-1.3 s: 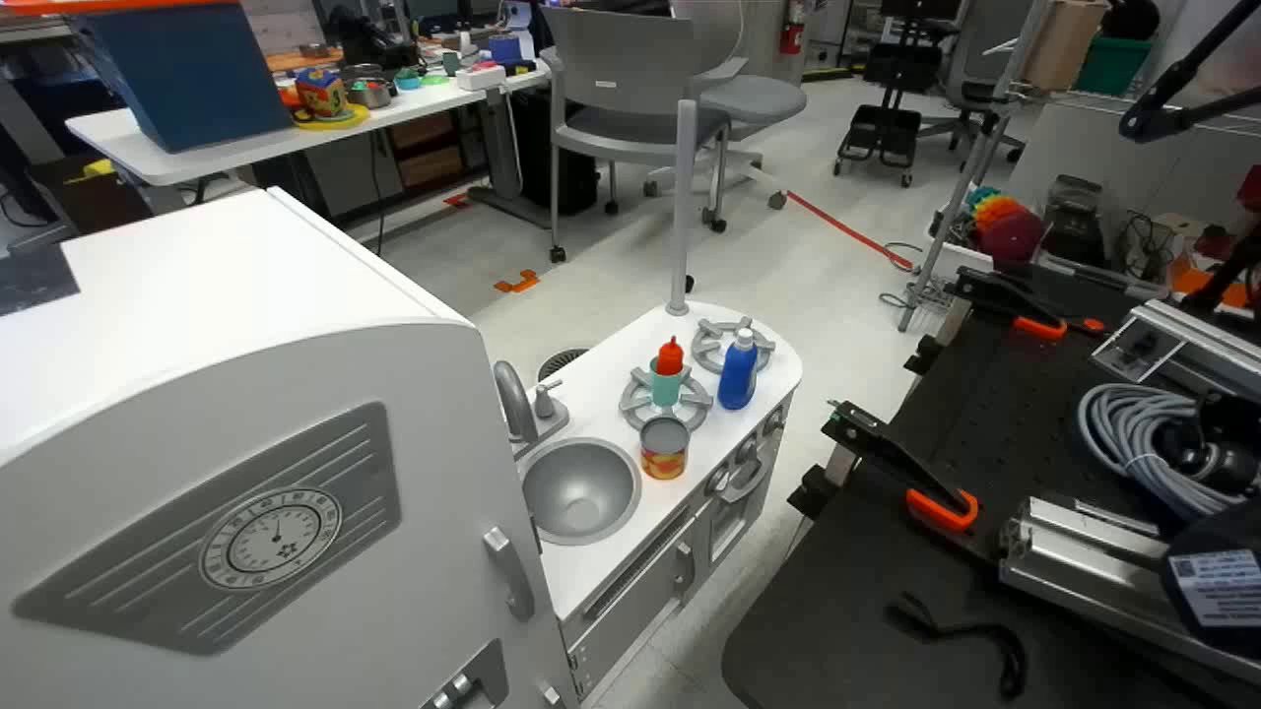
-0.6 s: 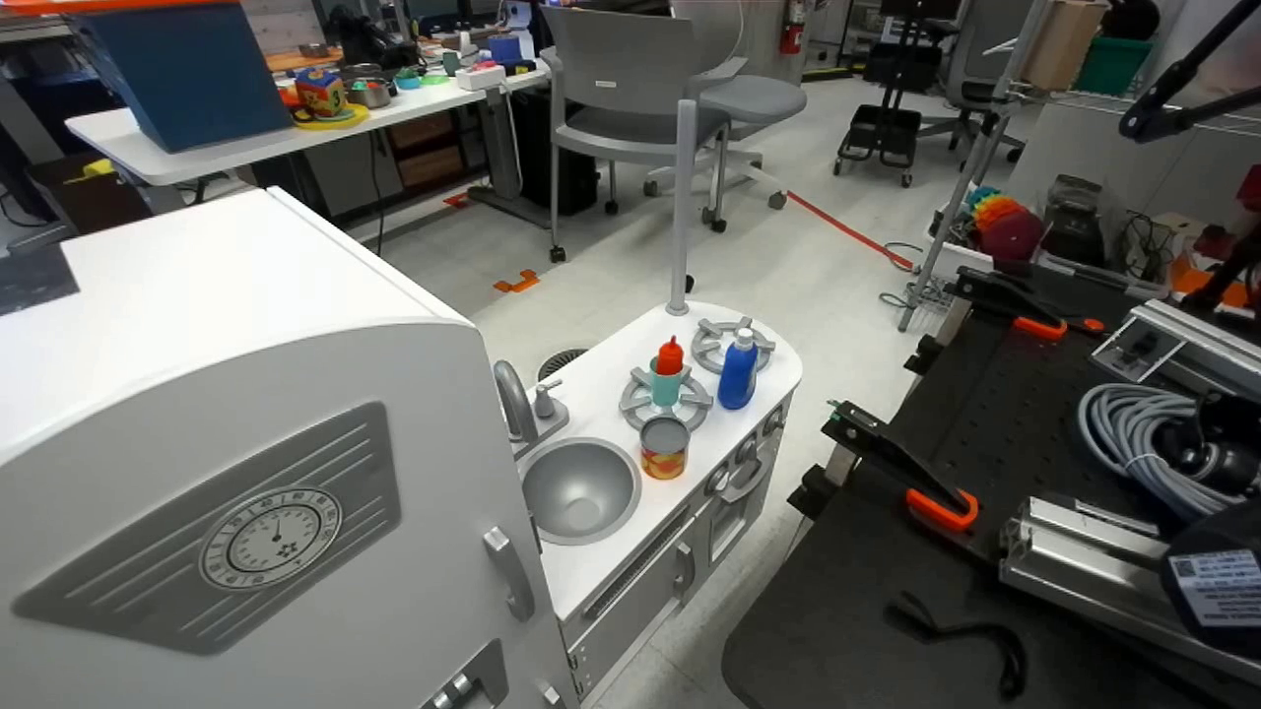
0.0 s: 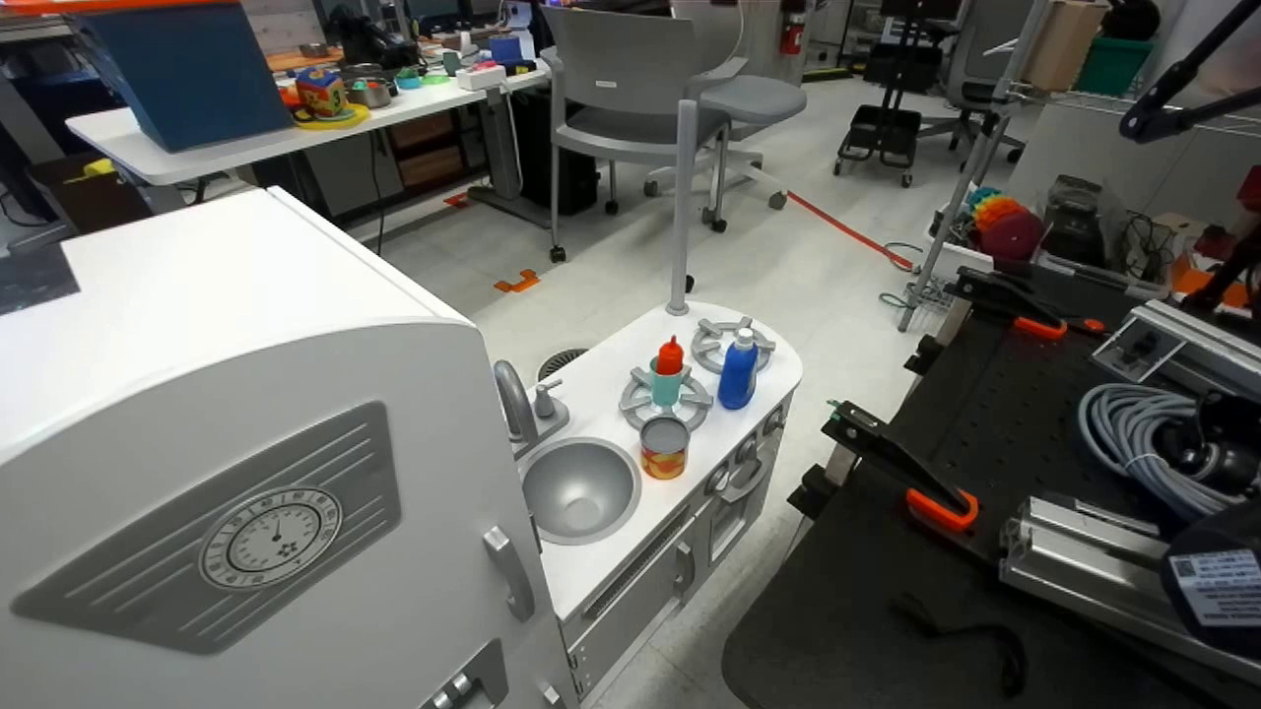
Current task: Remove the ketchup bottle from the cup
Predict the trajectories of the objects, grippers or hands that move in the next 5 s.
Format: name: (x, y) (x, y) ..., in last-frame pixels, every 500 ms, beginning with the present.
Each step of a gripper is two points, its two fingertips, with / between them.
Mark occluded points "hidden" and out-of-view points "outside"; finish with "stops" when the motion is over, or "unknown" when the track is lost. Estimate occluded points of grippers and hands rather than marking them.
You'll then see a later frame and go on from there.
red ketchup bottle: (668, 370) (668, 370) (668, 370) (668, 370) (668, 370) (668, 370) (668, 370) (669, 369) (671, 357) (676, 309) (677, 269)
gripper: (789, 14)/(726, 8) (711, 174)/(651, 188) (689, 285)/(636, 305) (685, 340)/(637, 364) (676, 350)/(628, 375) (669, 339)/(619, 363) (684, 345)/(634, 369) (679, 351)/(653, 363) (682, 343)/(660, 352) (692, 286)/(667, 292) (698, 230)/(673, 231)

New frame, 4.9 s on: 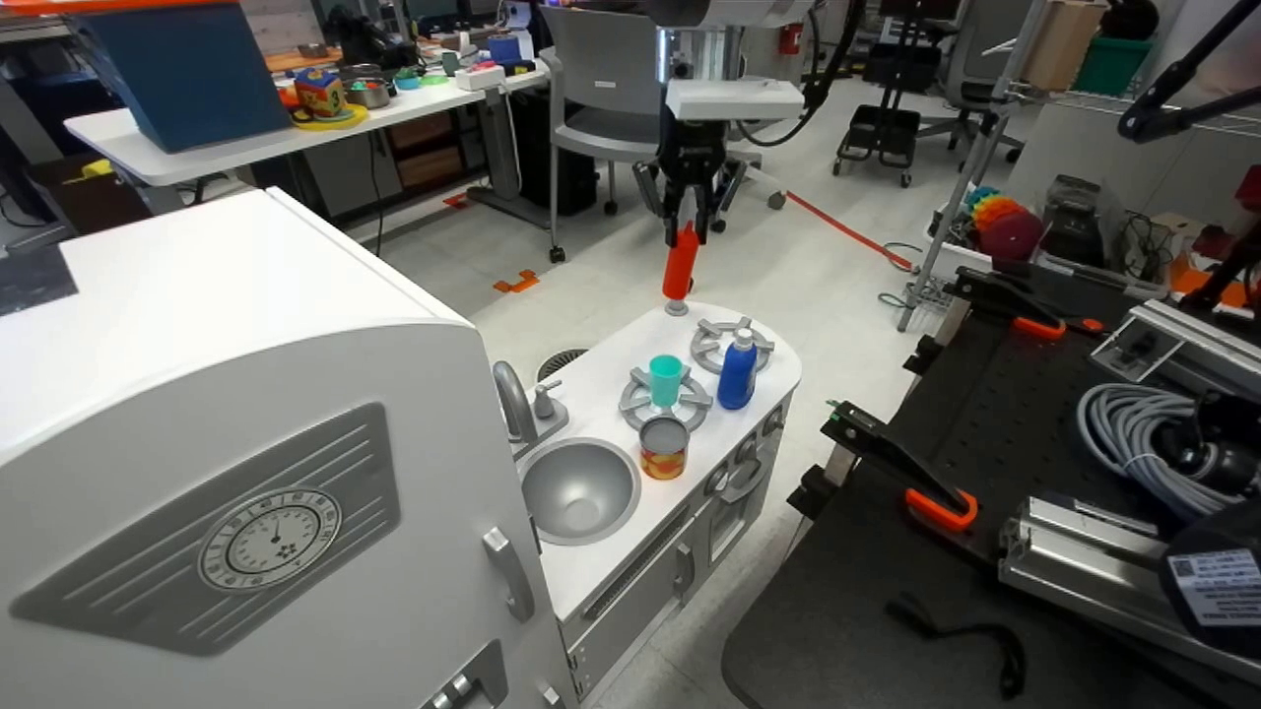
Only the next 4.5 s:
red ketchup bottle: (680, 264) (670, 282) (660, 299) (659, 319) (666, 321) (672, 324) (681, 334) stops
gripper: (699, 243)/(674, 246) (687, 233)/(664, 234) (676, 284)/(653, 285) (674, 303)/(652, 305) (681, 305)/(659, 308) (687, 307)/(665, 311) (693, 320)/(670, 324) (701, 323)/(678, 327) (703, 325)/(680, 330) (729, 317)/(677, 329)

